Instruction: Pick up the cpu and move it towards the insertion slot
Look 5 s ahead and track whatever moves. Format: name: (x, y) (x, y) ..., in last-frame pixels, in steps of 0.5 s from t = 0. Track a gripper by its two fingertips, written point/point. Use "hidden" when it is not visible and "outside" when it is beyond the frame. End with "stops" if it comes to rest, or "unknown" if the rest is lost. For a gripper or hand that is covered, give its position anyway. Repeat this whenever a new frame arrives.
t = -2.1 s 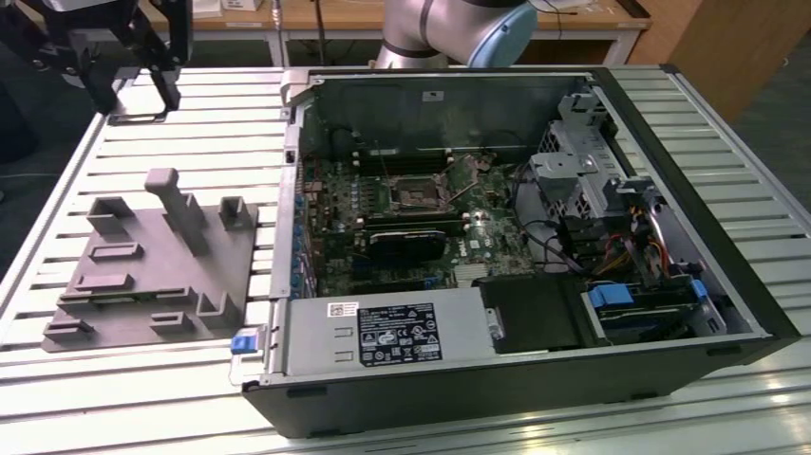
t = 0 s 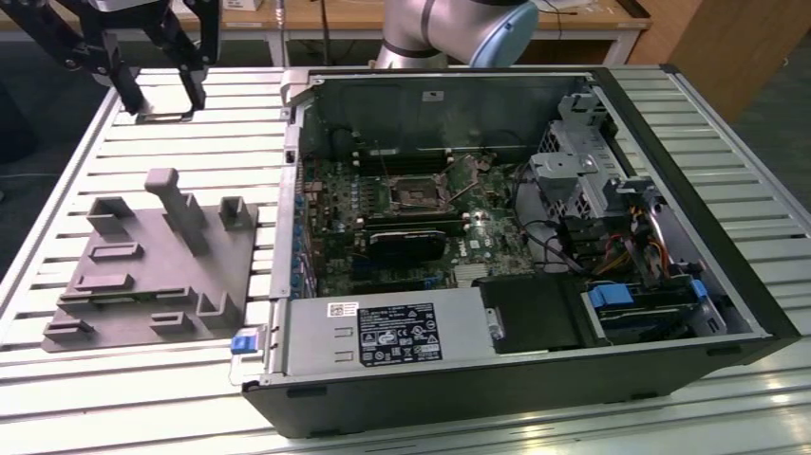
silver square CPU: (165, 100) (172, 100) (180, 100) (187, 100) (193, 100) (198, 99) (204, 99) (209, 99) (215, 98) (220, 97) (225, 97)
gripper: (198, 105)/(144, 107) (206, 105)/(152, 107) (213, 105)/(159, 107) (219, 104)/(166, 106) (225, 104)/(172, 106) (231, 103)/(178, 105) (235, 103)/(182, 105) (239, 102)/(186, 105) (245, 102)/(192, 104) (251, 102)/(198, 104) (256, 101)/(204, 103)

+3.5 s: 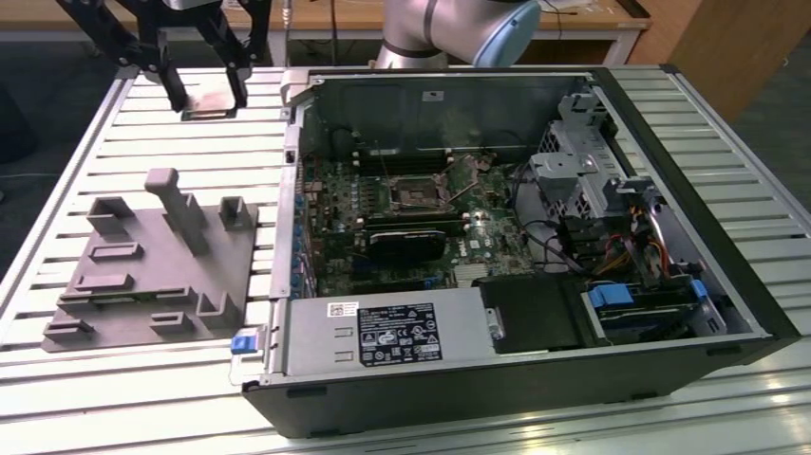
silver square CPU: (209, 99) (215, 98) (220, 97) (225, 97) (231, 96) (237, 94) (243, 89) (250, 85) (261, 82) (275, 79) (289, 76)
gripper: (239, 102)/(186, 105) (245, 102)/(192, 104) (251, 102)/(198, 104) (256, 101)/(204, 103) (260, 99)/(209, 101) (266, 97)/(214, 99) (272, 95)/(221, 97) (278, 88)/(228, 90) (287, 82)/(238, 84) (299, 80)/(250, 82) (313, 79)/(265, 81)

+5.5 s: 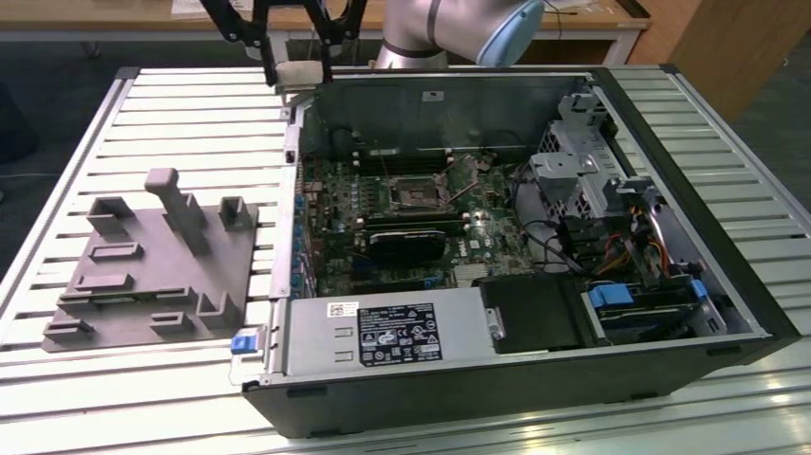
silver square CPU: (299, 75) (318, 73) (336, 71) (354, 68) (363, 63) (373, 58) (384, 56) (396, 54) (406, 53) (415, 51) (423, 50)
gripper: (326, 78)/(279, 80) (346, 76)/(299, 77) (361, 74)/(314, 76) (378, 71)/(333, 73) (389, 66)/(345, 68) (396, 61)/(353, 62) (405, 58)/(363, 59) (417, 57)/(375, 58) (427, 56)/(386, 57) (437, 54)/(396, 55) (445, 53)/(406, 53)

